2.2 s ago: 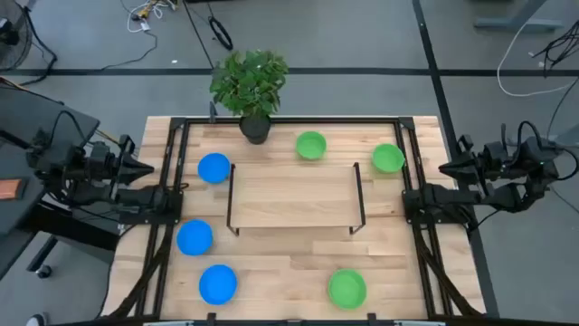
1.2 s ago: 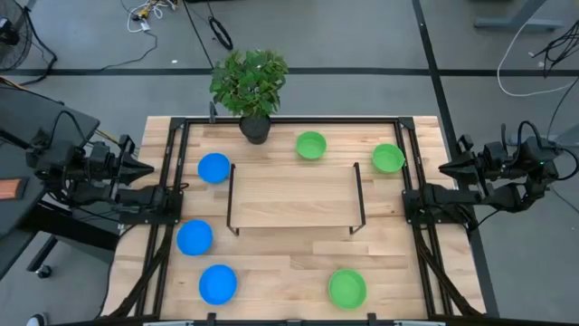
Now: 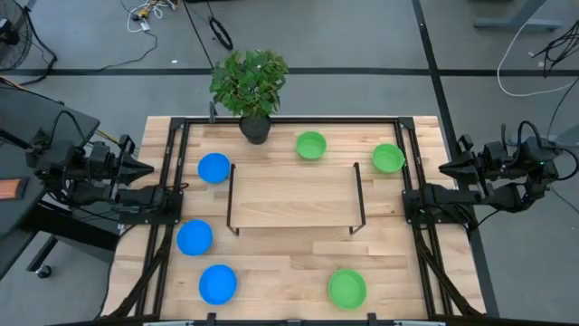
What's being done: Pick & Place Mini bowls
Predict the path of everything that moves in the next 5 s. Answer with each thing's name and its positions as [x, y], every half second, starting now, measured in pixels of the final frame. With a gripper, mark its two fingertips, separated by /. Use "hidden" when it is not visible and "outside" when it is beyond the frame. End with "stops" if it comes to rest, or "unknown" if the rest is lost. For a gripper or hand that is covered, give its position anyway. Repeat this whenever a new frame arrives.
robot's right gripper: [440, 170]/[439, 168] [440, 170]/[439, 168] [440, 170]/[439, 168] [440, 170]/[439, 168] [440, 170]/[439, 168] [440, 170]/[439, 168] [440, 170]/[439, 168] [440, 170]/[439, 168] [440, 170]/[439, 168] [448, 164]/[447, 161] [486, 133]/[485, 130]

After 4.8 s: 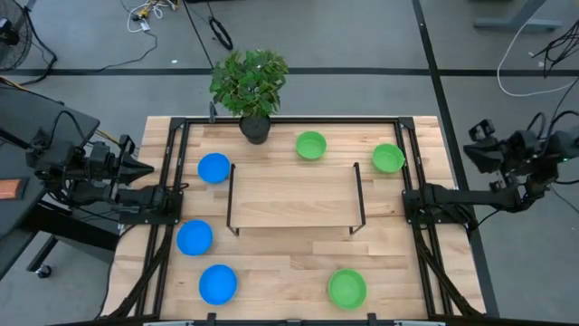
robot's right gripper: [466, 149]/[465, 147] [501, 115]/[500, 112] [503, 98]/[501, 95] [507, 80]/[505, 77] [508, 71]/[506, 69] [485, 92]/[483, 89] [453, 123]/[452, 119] [446, 153]/[444, 149] [442, 172]/[439, 169] [432, 189]/[431, 189] [417, 219]/[417, 219]

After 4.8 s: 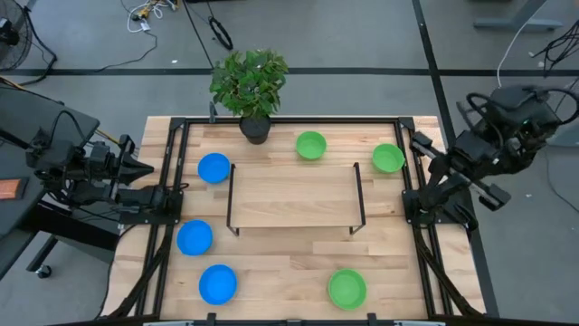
robot's right gripper: [426, 204]/[426, 204] [403, 246]/[403, 246] [395, 278]/[395, 278] [381, 283]/[381, 283] [376, 284]/[376, 284] [373, 286]/[373, 286] [365, 302]/[365, 302] [365, 300]/[365, 300] [362, 299]/[362, 299] [367, 297]/[367, 297] [369, 298]/[365, 296]

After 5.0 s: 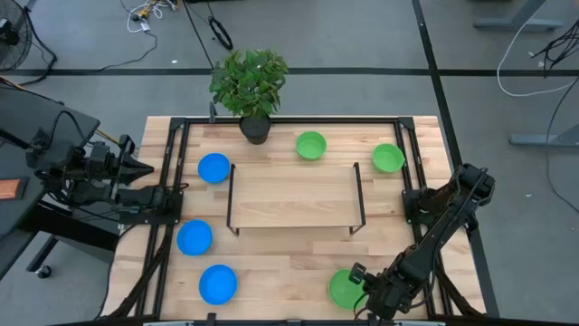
green mini bowl: [346, 289] [347, 288] [347, 288] [348, 287] [349, 285] [349, 283] [342, 277] [328, 252] [327, 215] [328, 187] [325, 183]
robot's right gripper: [369, 298]/[365, 296] [371, 299]/[362, 294] [367, 296]/[358, 291] [366, 294]/[361, 291] [365, 292]/[363, 291] [365, 291]/[365, 291] [357, 292]/[357, 292] [343, 272]/[343, 272] [339, 229]/[339, 229] [337, 205]/[337, 205] [333, 202]/[333, 202]

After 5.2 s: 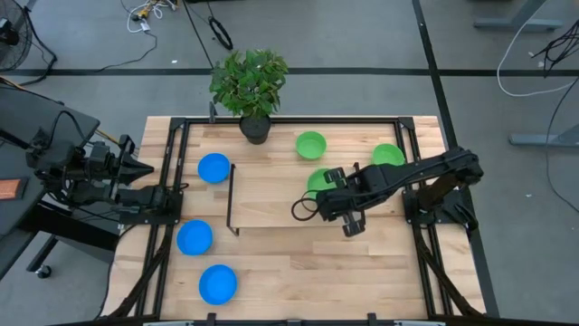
robot's right gripper: [331, 205]/[331, 205] [332, 210]/[332, 209] [329, 211]/[328, 211] [329, 213]/[329, 213] [335, 212]/[335, 212] [336, 215]/[334, 210] [336, 215]/[335, 209] [339, 216]/[336, 205] [356, 209]/[352, 194] [369, 185]/[369, 170] [371, 161]/[378, 150]

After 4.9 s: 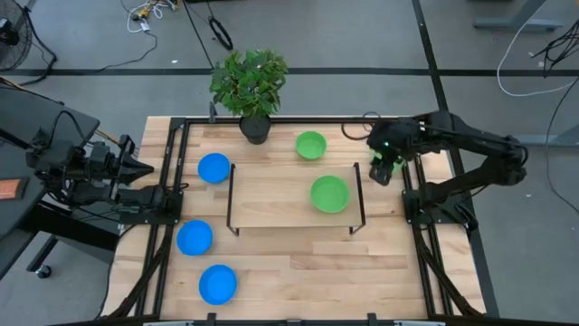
robot's right gripper: [370, 163]/[376, 152] [373, 148]/[384, 142] [376, 142]/[388, 136] [384, 152]/[392, 143] [392, 166]/[397, 155] [386, 174]/[388, 162] [383, 174]/[386, 163] [377, 168]/[380, 158] [375, 169]/[381, 160] [372, 166]/[378, 158] [369, 162]/[376, 155]

